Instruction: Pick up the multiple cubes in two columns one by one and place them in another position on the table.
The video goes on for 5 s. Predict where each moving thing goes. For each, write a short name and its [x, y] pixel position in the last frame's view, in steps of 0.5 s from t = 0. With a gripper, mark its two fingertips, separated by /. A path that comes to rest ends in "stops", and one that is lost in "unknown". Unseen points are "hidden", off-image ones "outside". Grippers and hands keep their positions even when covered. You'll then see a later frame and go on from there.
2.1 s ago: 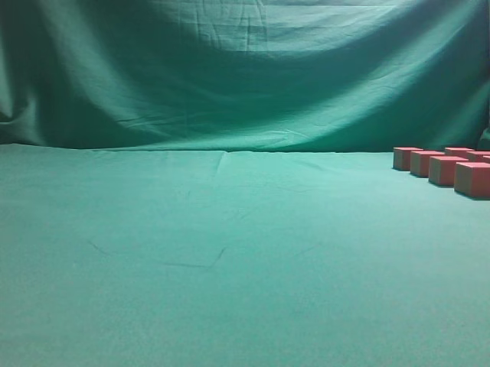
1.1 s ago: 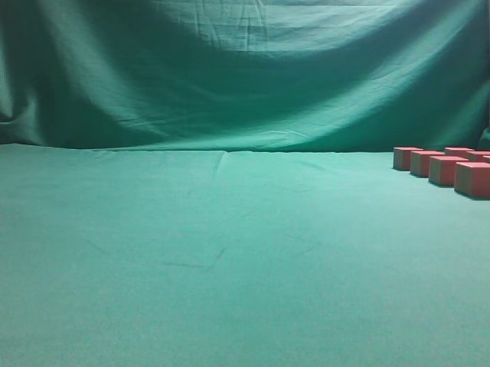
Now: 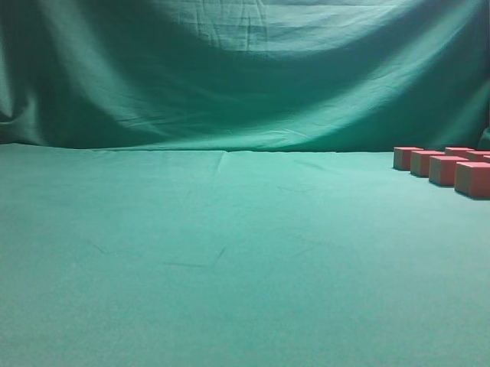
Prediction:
black gripper: outside outside outside outside outside [484, 168]/[488, 162] [485, 177]/[488, 171] [487, 186]/[488, 180] [480, 188]/[488, 182] [475, 193]/[488, 186] [477, 202]/[488, 194]

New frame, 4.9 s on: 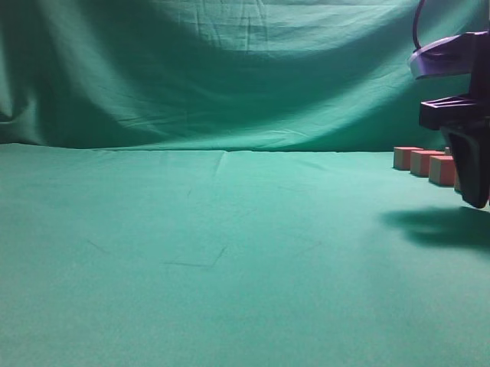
pink cube: hidden hidden [358, 63] [331, 109] [304, 156] [297, 171] stops
black gripper: [478, 206]/[488, 199] [470, 177]/[488, 170] [340, 72]/[372, 68] [315, 119]/[343, 114] [291, 165]/[315, 160] [285, 179]/[308, 173] [286, 180]/[309, 174] [286, 180]/[309, 174] [285, 180]/[309, 174] [283, 180]/[311, 174] [269, 159]/[318, 149]

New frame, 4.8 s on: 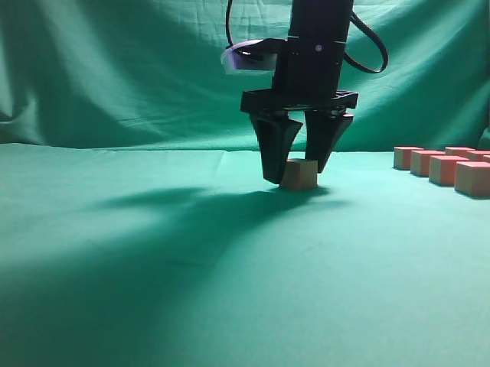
pink cube: hidden hidden hidden hidden hidden hidden hidden hidden [413, 67] [364, 93] [310, 121]
black gripper: [273, 183]/[318, 172] [263, 125]/[317, 117] outside outside outside outside outside outside [394, 80]/[426, 76] [348, 106]/[374, 101] [298, 134]/[317, 129]

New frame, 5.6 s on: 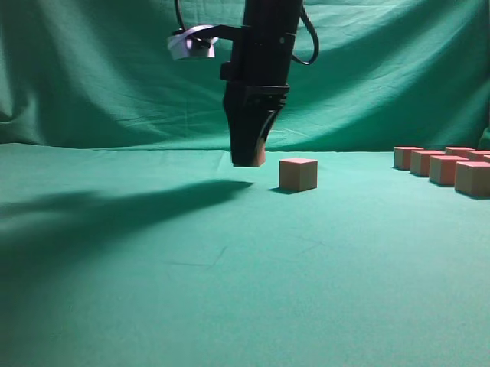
pink cube: [250, 152] [242, 152] [245, 155] [246, 158] [252, 167] [251, 169] [250, 171] [253, 171] stops
black gripper: [243, 165]/[254, 159] [234, 164]/[247, 159] [238, 167]/[249, 161] [240, 171]/[251, 164] [246, 180]/[256, 173] [245, 182]/[256, 175] [244, 184]/[256, 177] [247, 184]/[257, 177] [247, 184]/[258, 177] [246, 178]/[258, 171] [240, 145]/[259, 137]

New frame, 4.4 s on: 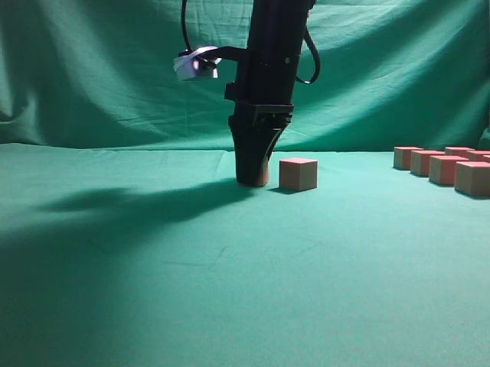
pink cube: [474, 180] [474, 180] [474, 180] [474, 180] [474, 180] [474, 180] [474, 180] [468, 169] [451, 141] [435, 112] [283, 79]
black gripper: [247, 184]/[258, 177] [241, 152]/[259, 144] [235, 119]/[260, 111] [230, 93]/[260, 84] outside outside [453, 127]/[488, 122] [441, 167]/[484, 160] [426, 145]/[467, 139] [411, 123]/[451, 117] [259, 91]/[293, 86]

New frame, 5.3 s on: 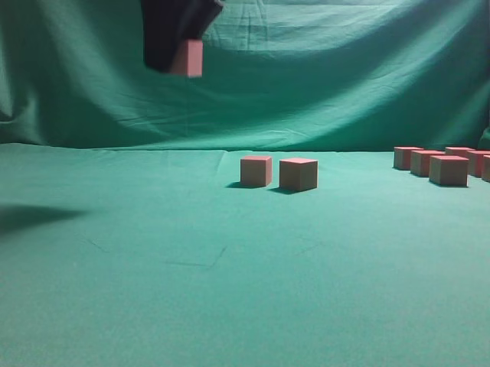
pink cube: [183, 58] [187, 112] [200, 141] [205, 145] [203, 157] [202, 170] stops
black gripper: [158, 70]/[188, 67] [171, 127]/[190, 118] [189, 157]/[202, 146] [194, 161]/[207, 150] [191, 173]/[206, 162] [191, 186]/[205, 175] [192, 189]/[205, 178] [193, 188]/[206, 178] [194, 188]/[207, 177] [194, 189]/[207, 175] [194, 191]/[208, 173]

